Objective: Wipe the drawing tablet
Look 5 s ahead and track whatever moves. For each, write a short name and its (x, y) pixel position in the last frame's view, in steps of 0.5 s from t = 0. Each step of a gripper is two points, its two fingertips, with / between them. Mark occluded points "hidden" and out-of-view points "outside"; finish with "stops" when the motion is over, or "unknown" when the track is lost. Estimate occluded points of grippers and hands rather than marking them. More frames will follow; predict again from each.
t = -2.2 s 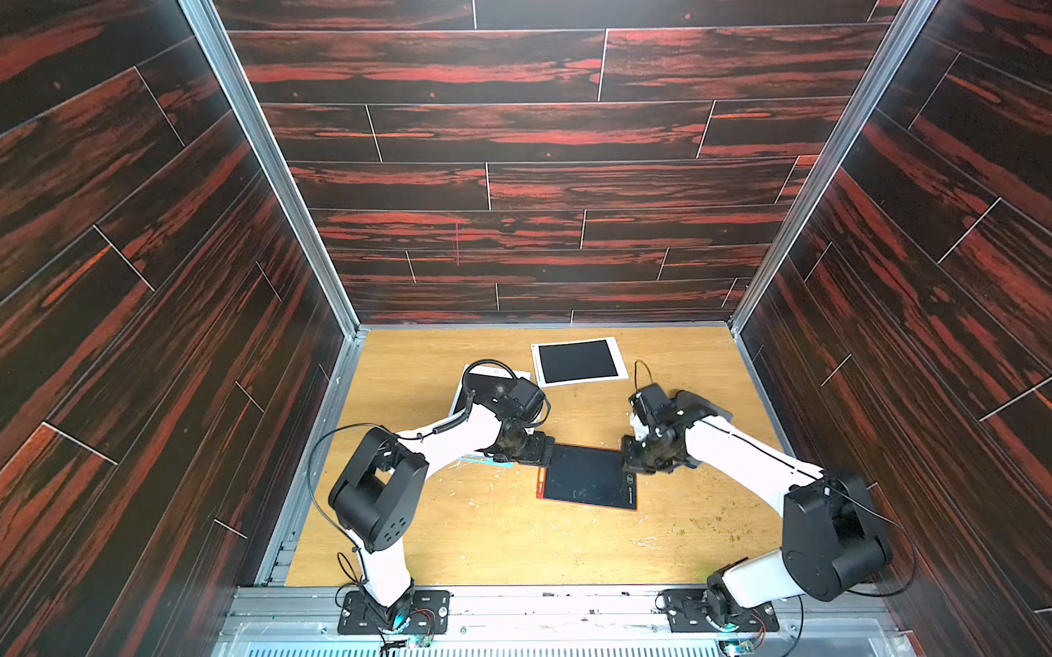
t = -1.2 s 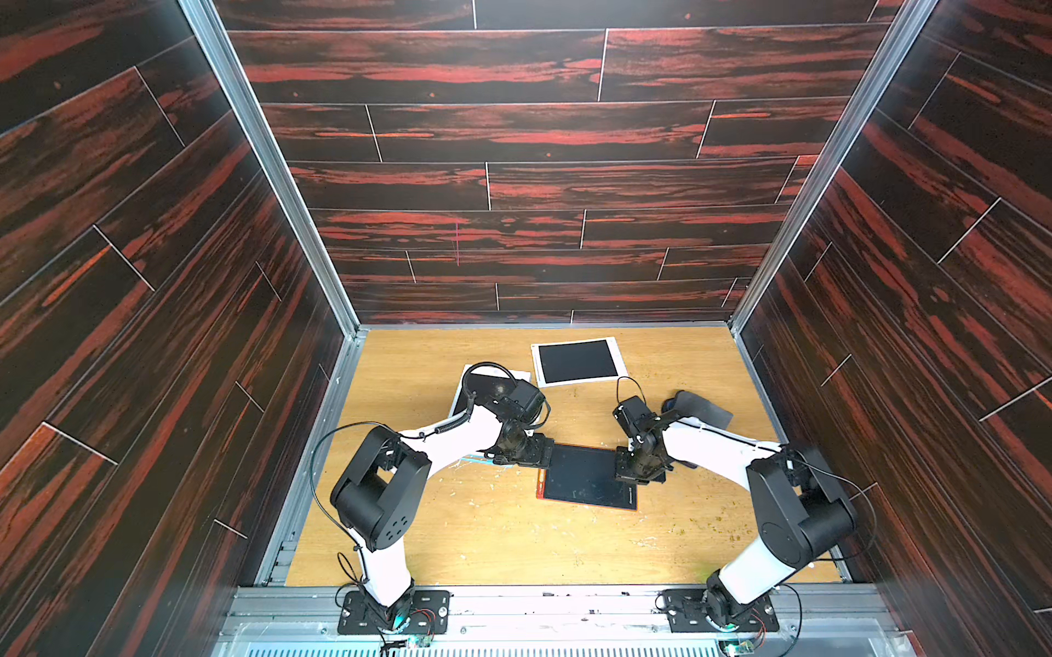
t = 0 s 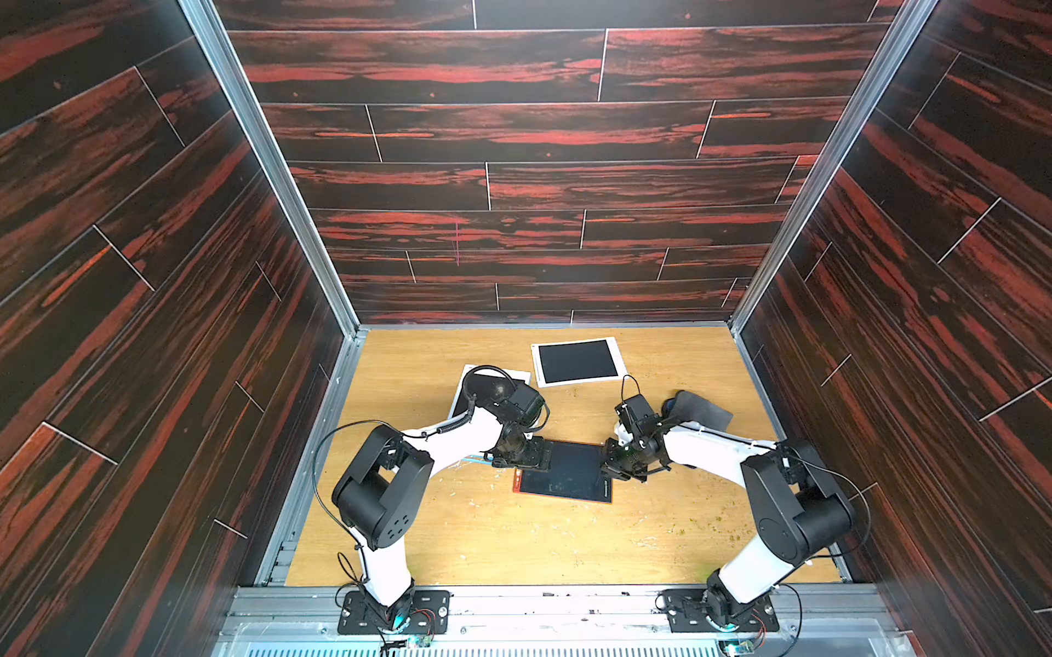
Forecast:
robot's right gripper: (603, 477)/(604, 478) (619, 462)/(620, 462) (612, 474)/(613, 474) (611, 476)/(612, 476) (610, 480)/(611, 480) (609, 479)/(610, 479) (608, 474)/(637, 474) (611, 463)/(639, 463) (608, 473)/(635, 473) (608, 476)/(628, 476) (608, 476)/(623, 479)

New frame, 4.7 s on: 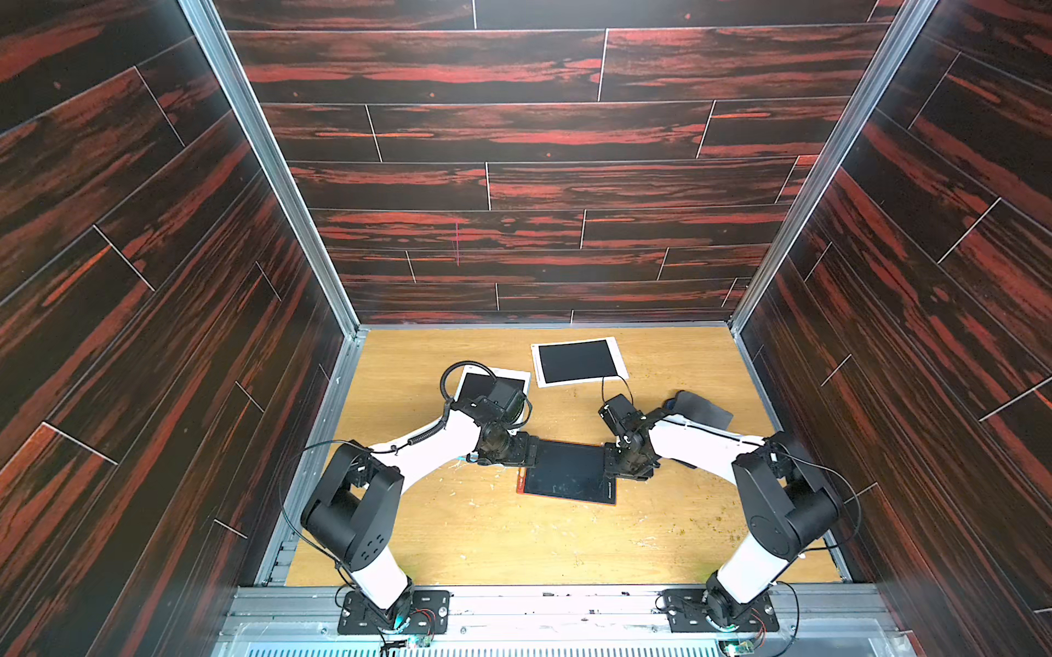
robot's left gripper: (503, 459)/(537, 461) (502, 459)/(537, 461) (503, 459)/(537, 461) (502, 461)/(535, 462) (501, 462)/(535, 463) (503, 472)/(536, 471) (516, 475)/(548, 473) stops

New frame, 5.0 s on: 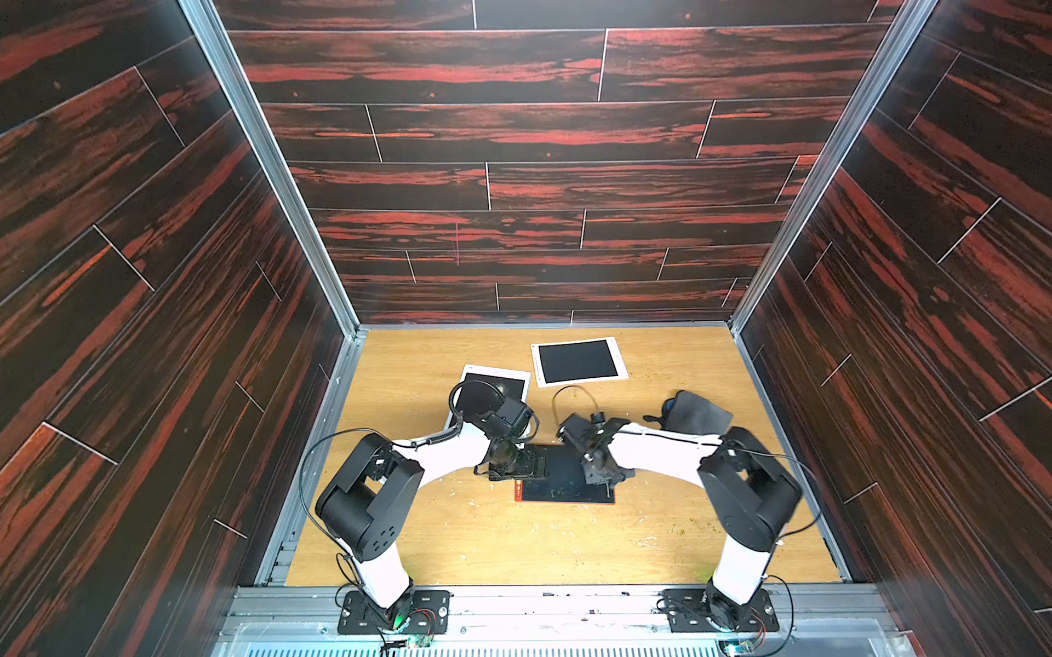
red drawing tablet with black screen: (565, 473) (570, 473) (569, 471) (571, 473) (575, 462) (579, 451) (580, 441) (581, 432) (580, 429) (577, 429) (579, 439)
robot's left gripper: (515, 475)/(548, 474) (507, 480)/(540, 474) (520, 473)/(549, 463) (520, 462)/(546, 451) (518, 458)/(544, 447) (533, 470)/(558, 459) (532, 471)/(557, 460) (557, 429)/(589, 452) (547, 436)/(570, 470) (561, 444)/(576, 477) (562, 459)/(562, 459)
robot's right gripper: (610, 475)/(617, 474) (611, 480)/(625, 482) (602, 482)/(615, 488) (601, 484)/(611, 494) (599, 459)/(605, 469) (594, 456)/(599, 464) (607, 468)/(608, 470) (605, 435)/(606, 436) (603, 442)/(604, 443) stops

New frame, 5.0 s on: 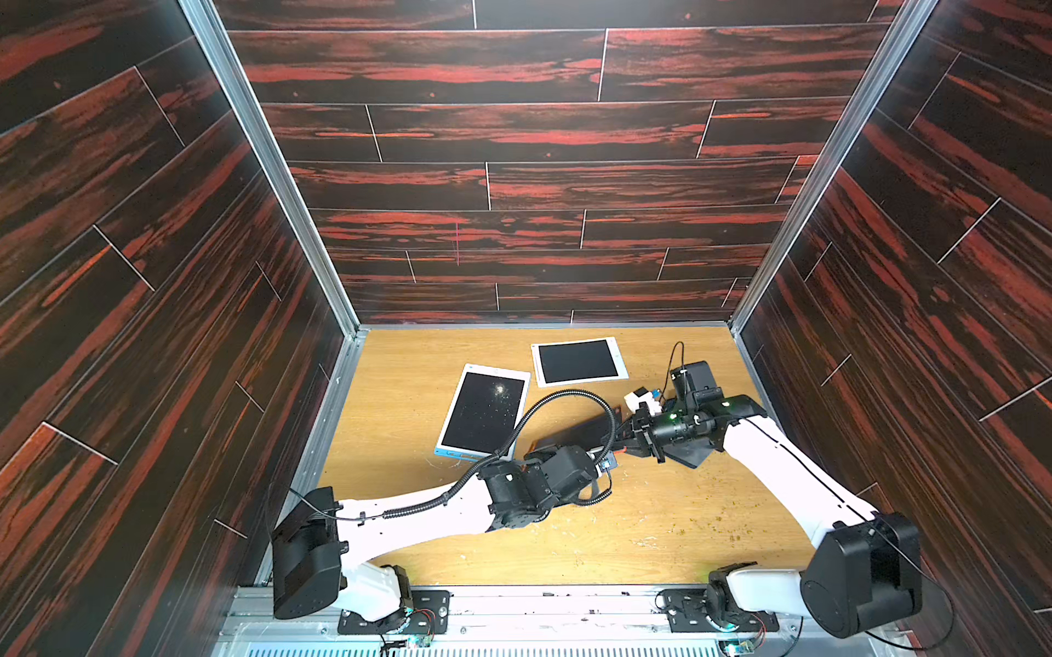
red drawing tablet with black screen: (579, 439) (587, 433) (588, 434) (584, 453) (578, 466) stops
dark gray cloth: (694, 427) (694, 427) (693, 428) (682, 430) (647, 434) (614, 451) (575, 438) (563, 456) (557, 483) (590, 490) (572, 428)
robot's right gripper: (601, 442)/(602, 445) (627, 400)/(647, 415) (691, 410)/(722, 430) (686, 434)/(693, 439) (643, 425)/(646, 425) (606, 457)/(608, 456) (551, 429)/(553, 430) (599, 467)/(601, 468) (542, 490)/(544, 491) (581, 500)/(583, 502) (570, 422)/(572, 423)

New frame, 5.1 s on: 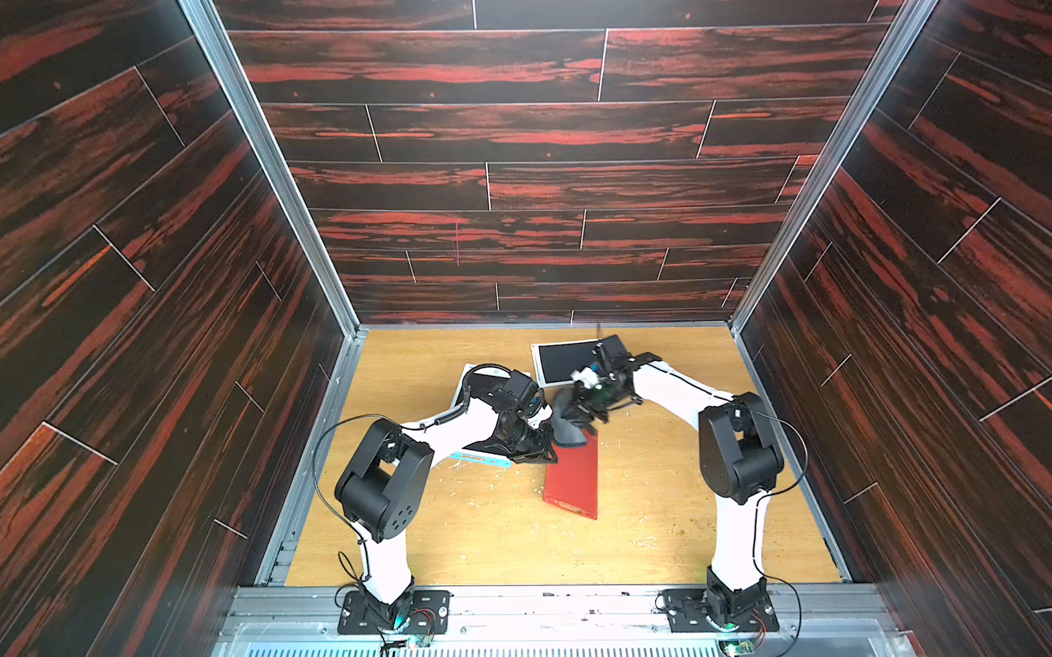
red drawing tablet with black screen: (572, 463) (572, 463) (568, 462) (567, 462) (565, 451) (556, 407) (578, 402) (583, 415) (589, 417) stops
dark gray cloth: (569, 419) (603, 442) (581, 470) (573, 459) (598, 402) (668, 396) (736, 431) (733, 432) (730, 435) (704, 428) (661, 402)
robot's left gripper: (556, 462)/(557, 462) (555, 463)/(556, 463) (554, 461)/(555, 461) (553, 459)/(555, 459) (554, 459)/(556, 459) (543, 392)/(544, 393) (574, 398)/(575, 400) (582, 418)/(582, 420) (592, 422)/(592, 428) (590, 436)/(596, 458) (532, 412)/(551, 420)
robot's right gripper: (560, 419)/(561, 420) (595, 448)/(596, 449) (542, 481)/(544, 481) (586, 494)/(587, 496) (571, 390)/(572, 391) (667, 388)/(669, 389) (738, 431)/(740, 433) (736, 426)/(737, 429) (732, 429)/(734, 431) (702, 431)/(704, 433) (649, 398)/(651, 399)

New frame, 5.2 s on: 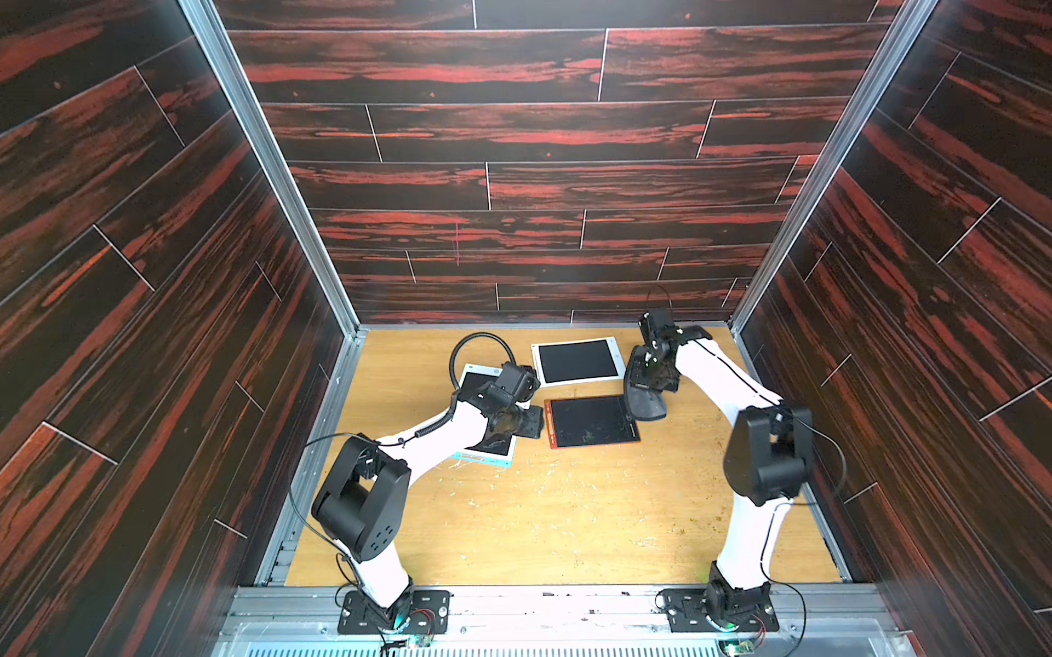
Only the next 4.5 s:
dark gray cloth: (644, 388) (639, 396) (590, 401) (625, 412) (617, 420) (603, 424) (588, 432) (615, 438) (582, 420) (621, 421)
robot's left gripper: (524, 422)/(543, 425) (545, 424)/(563, 425) (544, 429)/(561, 430) (545, 429)/(562, 429) (545, 429)/(561, 429) (536, 424)/(547, 426) stops
robot's right gripper: (644, 387)/(647, 388) (638, 394)/(640, 394) (586, 404)/(588, 405) (619, 418)/(621, 419) (564, 427)/(566, 427) (602, 430)/(604, 431) (585, 433)/(586, 434) (623, 443)/(624, 444) (584, 415)/(585, 416) (627, 424)/(628, 425)

